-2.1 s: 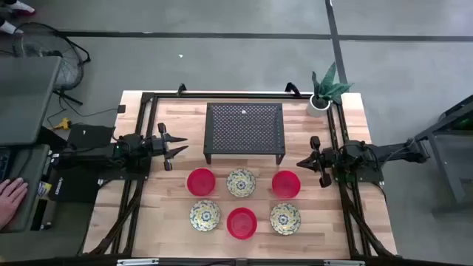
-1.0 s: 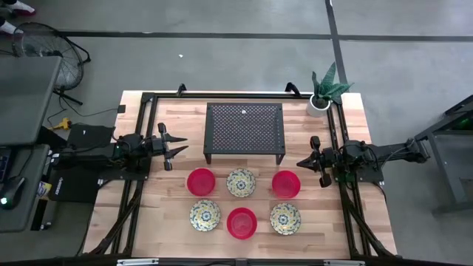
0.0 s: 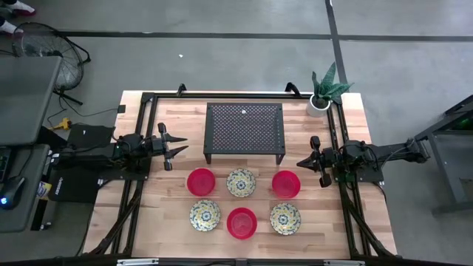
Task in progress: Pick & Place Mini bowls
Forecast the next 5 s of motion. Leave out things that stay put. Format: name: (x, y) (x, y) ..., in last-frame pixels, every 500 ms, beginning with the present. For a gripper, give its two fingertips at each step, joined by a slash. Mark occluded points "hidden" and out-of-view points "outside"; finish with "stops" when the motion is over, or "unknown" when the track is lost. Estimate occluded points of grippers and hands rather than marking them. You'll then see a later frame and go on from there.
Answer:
robot's right gripper: (296, 165)/(296, 165) (296, 165)/(296, 165) (296, 165)/(296, 165) (296, 165)/(296, 165) (296, 165)/(296, 165) (297, 165)/(297, 165) (300, 158)/(300, 158) (304, 150)/(304, 150) (306, 150)/(306, 150) (309, 155)/(309, 155) (309, 159)/(310, 158)

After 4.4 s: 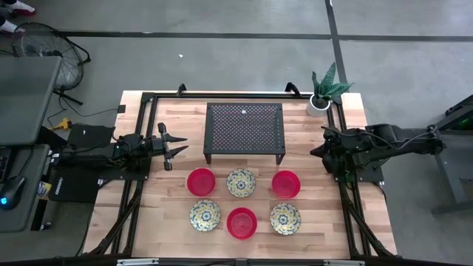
robot's right gripper: (309, 154)/(309, 154) (309, 158)/(309, 158) (305, 164)/(309, 160) (295, 177)/(301, 174) (296, 187)/(303, 184) (294, 187)/(301, 185) (298, 185)/(302, 184) stops

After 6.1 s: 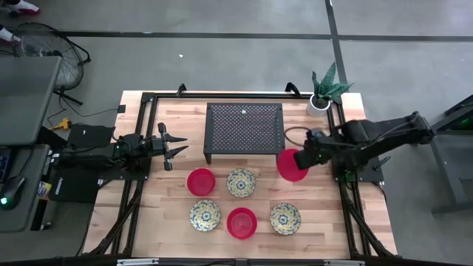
red mini bowl: (293, 165) (285, 151) (278, 138) (271, 124) stops
robot's right gripper: (305, 161)/(305, 161) (290, 134)/(290, 134) (281, 122)/(281, 122) (283, 120)/(283, 120) (279, 120)/(279, 120) (278, 119)/(282, 117) (287, 126)/(292, 123) (290, 150)/(294, 146) (306, 185)/(310, 181) (302, 203)/(306, 200) (296, 216)/(303, 211)

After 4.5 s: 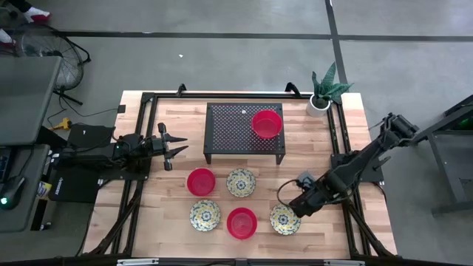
floral patterned mini bowl: (285, 219) (285, 219) (285, 219) (285, 219) (282, 220) (278, 222) (266, 195) (245, 155) (224, 129) (226, 123) (226, 124)
robot's right gripper: (302, 203)/(306, 200) (296, 216)/(303, 211) (296, 219)/(303, 215) (297, 218)/(301, 216) (296, 217)/(297, 217) (288, 214)/(288, 214) (275, 183)/(275, 183) (254, 146)/(254, 146) (235, 125)/(235, 125) (238, 123)/(238, 123) (240, 125)/(240, 125)

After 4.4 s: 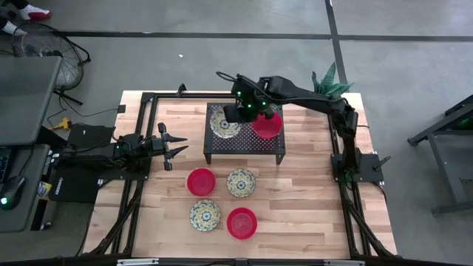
robot's right gripper: (238, 123)/(238, 123) (240, 125)/(240, 125) (239, 125)/(240, 125) (241, 125)/(241, 125) (240, 124)/(242, 124) (240, 124)/(242, 123) (240, 123)/(243, 123) (243, 119)/(247, 119) (247, 126)/(251, 125) (259, 163)/(261, 159) (269, 200)/(267, 195)

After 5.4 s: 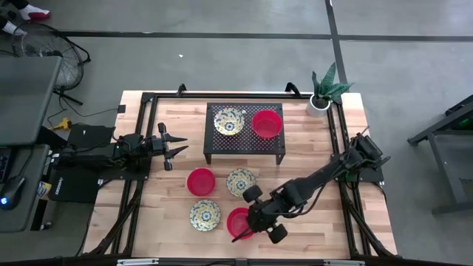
red mini bowl: (242, 223) (242, 223) (242, 223) (240, 222) (239, 222) (240, 221) (243, 218) (246, 213) (253, 195) (254, 180) (254, 173)
robot's right gripper: (254, 223)/(251, 218) (250, 231)/(247, 226) (252, 236)/(249, 232) (254, 234)/(251, 230) (255, 233)/(251, 229) (254, 232)/(251, 228) (253, 230)/(253, 230) (254, 229)/(254, 229) (259, 209)/(259, 209) (257, 194)/(257, 194) (258, 191)/(258, 191)

